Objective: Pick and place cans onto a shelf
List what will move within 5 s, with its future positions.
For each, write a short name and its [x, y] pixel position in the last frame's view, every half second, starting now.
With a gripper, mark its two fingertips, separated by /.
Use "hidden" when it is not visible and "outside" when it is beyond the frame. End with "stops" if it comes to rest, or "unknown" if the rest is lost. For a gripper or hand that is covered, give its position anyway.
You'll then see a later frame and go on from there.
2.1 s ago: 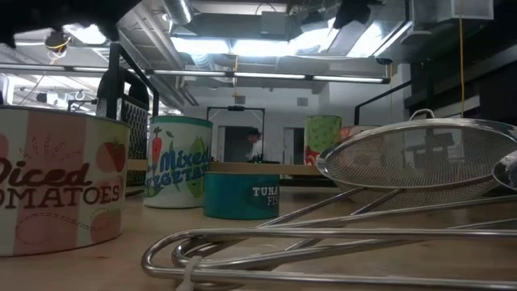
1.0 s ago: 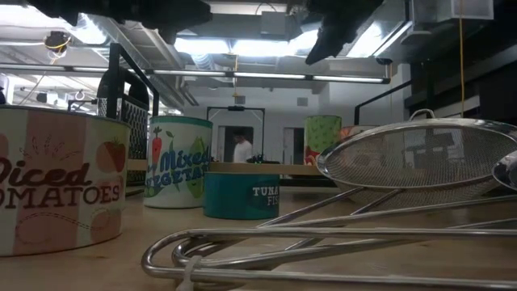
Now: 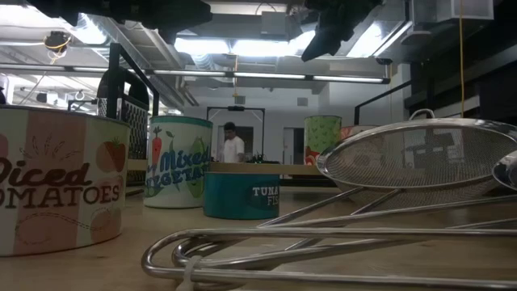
light green patterned can: [323, 141] [323, 141] [323, 141] [323, 141] [324, 141] [328, 142] [334, 144] stops
robot's right gripper: [304, 58]/[303, 60] [315, 57]/[310, 67] [346, 104]/[330, 107] [345, 124]/[332, 124] [338, 123]/[333, 123] [331, 123]/[329, 123] [331, 124]/[333, 125] [329, 122]/[332, 124] [329, 123]/[332, 124] [326, 114]/[331, 115] [336, 120]/[336, 120]

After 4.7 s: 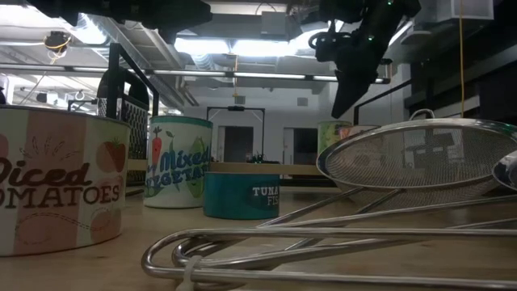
robot's left gripper: [214, 15]/[212, 9] [214, 15]/[212, 9] [214, 15]/[212, 9] [214, 15]/[212, 9] [214, 15]/[212, 9] [214, 15]/[212, 9] [214, 15]/[212, 10] [214, 15]/[212, 10] [214, 15]/[212, 9] outside outside
robot's right gripper: [334, 117]/[335, 118] [337, 127]/[337, 127] [334, 127]/[334, 127] [334, 127]/[334, 127] [335, 128]/[336, 128] [336, 128]/[337, 128] [310, 80]/[311, 82] [315, 47]/[314, 50] [363, 31]/[358, 37] [366, 48]/[359, 53] [363, 49]/[357, 54]

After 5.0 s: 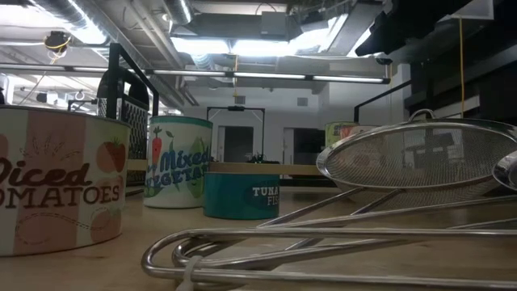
diced tomatoes can: [47, 180] [47, 180] [47, 180] [47, 180] [47, 180] [47, 180] [47, 180] [47, 179] [68, 160] [88, 140] [181, 82]
robot's left gripper: outside outside outside outside [99, 18]/outside [78, 60]/[78, 7] [65, 120]/[62, 84] [68, 117]/[67, 99] [68, 111]/[68, 108] [89, 60]/[89, 60] outside

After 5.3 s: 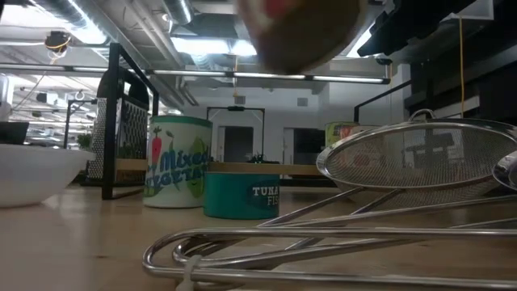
diced tomatoes can: [301, 13] [300, 52] [289, 95] [290, 116] [293, 129] [296, 143] [297, 145] [294, 147] [298, 148] stops
robot's left gripper: outside [302, 21]/[302, 21] [291, 76]/[291, 76] [297, 100]/[297, 100] [301, 115]/[301, 115] [301, 127]/[301, 127] [300, 127]/[300, 127] [297, 131]/[297, 131] [301, 132]/[302, 131] [301, 132]/[303, 131] [310, 128]/[315, 125]
robot's right gripper: [367, 49]/[360, 55] [380, 23]/[373, 30] [386, 12]/[378, 20] [386, 12]/[378, 21] [384, 19]/[377, 27] [383, 23]/[375, 31] stops

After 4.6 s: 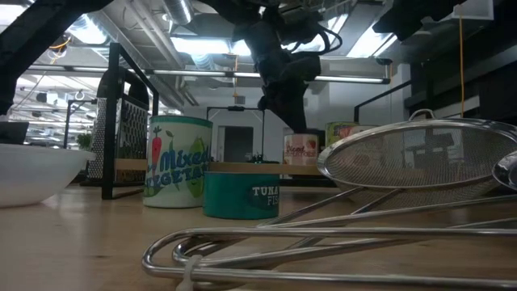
teal tuna fish can: [242, 196] [242, 196] [242, 196] [242, 196] [242, 196] [242, 196] [241, 195] [243, 195] [246, 195] [308, 100] [317, 102]
robot's left gripper: [302, 132]/[305, 130] [310, 127]/[315, 125] [301, 128]/[306, 126] [295, 92]/[300, 84] [283, 59]/[283, 47] [262, 111]/[262, 102] [249, 174]/[250, 174] [250, 180]/[251, 182] [252, 177]/[252, 177] [312, 61]/[312, 60] [313, 89]/[313, 89]
robot's right gripper: [383, 23]/[375, 31] [383, 24]/[375, 31] [384, 25]/[376, 33] [385, 30]/[377, 37] stops

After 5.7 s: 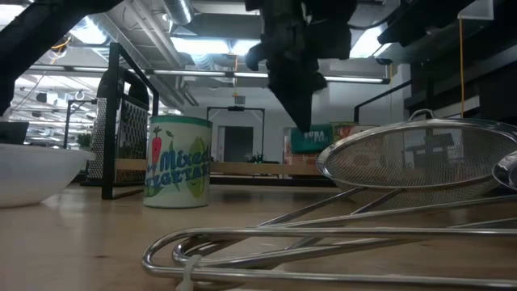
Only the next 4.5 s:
teal tuna fish can: [312, 138] [312, 145] [312, 150] [312, 154] stops
robot's left gripper: [306, 132]/[306, 132] [307, 147]/[306, 147] [310, 147]/[306, 147] [310, 146]/[305, 147] [324, 102]/[320, 101] [278, 69]/[276, 66] [230, 100]/[231, 98] [184, 132]/[185, 131] [169, 144]/[171, 145] [173, 147]/[174, 147]

